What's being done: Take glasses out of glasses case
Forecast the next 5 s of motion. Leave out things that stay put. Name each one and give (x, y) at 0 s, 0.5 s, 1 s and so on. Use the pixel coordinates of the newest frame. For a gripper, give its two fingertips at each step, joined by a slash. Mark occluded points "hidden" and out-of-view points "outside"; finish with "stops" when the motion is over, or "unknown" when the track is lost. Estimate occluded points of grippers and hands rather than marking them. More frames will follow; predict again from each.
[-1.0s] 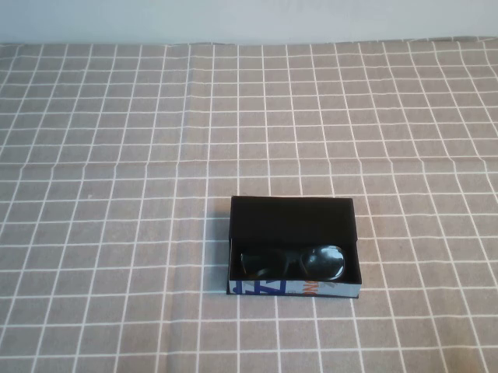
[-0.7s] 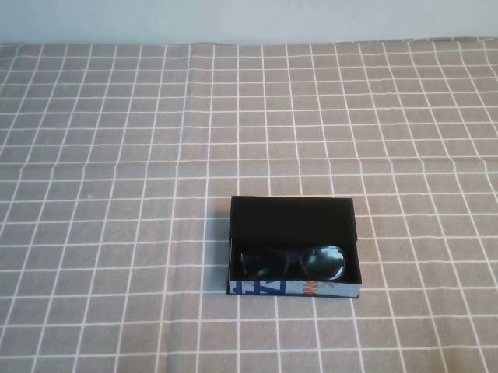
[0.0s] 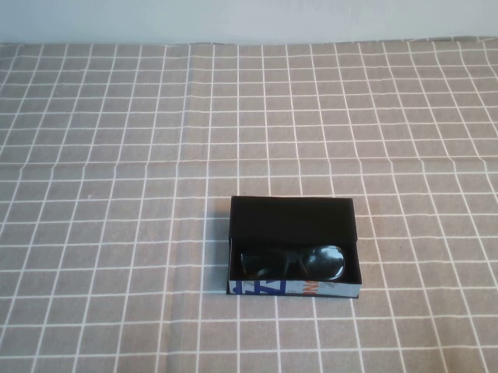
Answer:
black-framed glasses: (293, 263) (293, 263) (293, 263) (293, 263) (293, 263) (294, 271) (295, 271) (294, 267) (294, 274) (293, 278) (308, 272)
black glasses case with printed front: (293, 247) (293, 247) (293, 247) (293, 247) (293, 247) (296, 255) (296, 256) (295, 256) (295, 260) stops
robot's right gripper: outside outside outside outside (382, 207)/(382, 206) (320, 264)/(320, 232) (297, 274)/(298, 245) (292, 272)/(294, 243) (293, 281)/(294, 252) (292, 290)/(292, 261) (286, 270)/(286, 265)

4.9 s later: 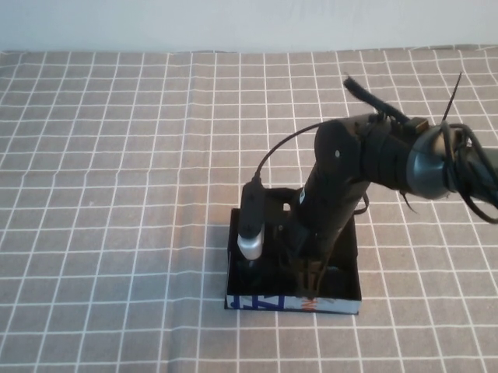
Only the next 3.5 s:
black-framed glasses: (291, 276) (376, 257) (423, 254) (418, 265) (415, 263) stops
black glasses case with printed front: (293, 262) (289, 255) (287, 250) stops
robot's right gripper: (288, 279)/(289, 272) (341, 213)/(344, 210) (430, 253)/(436, 253) (411, 238)/(432, 240) outside outside outside outside

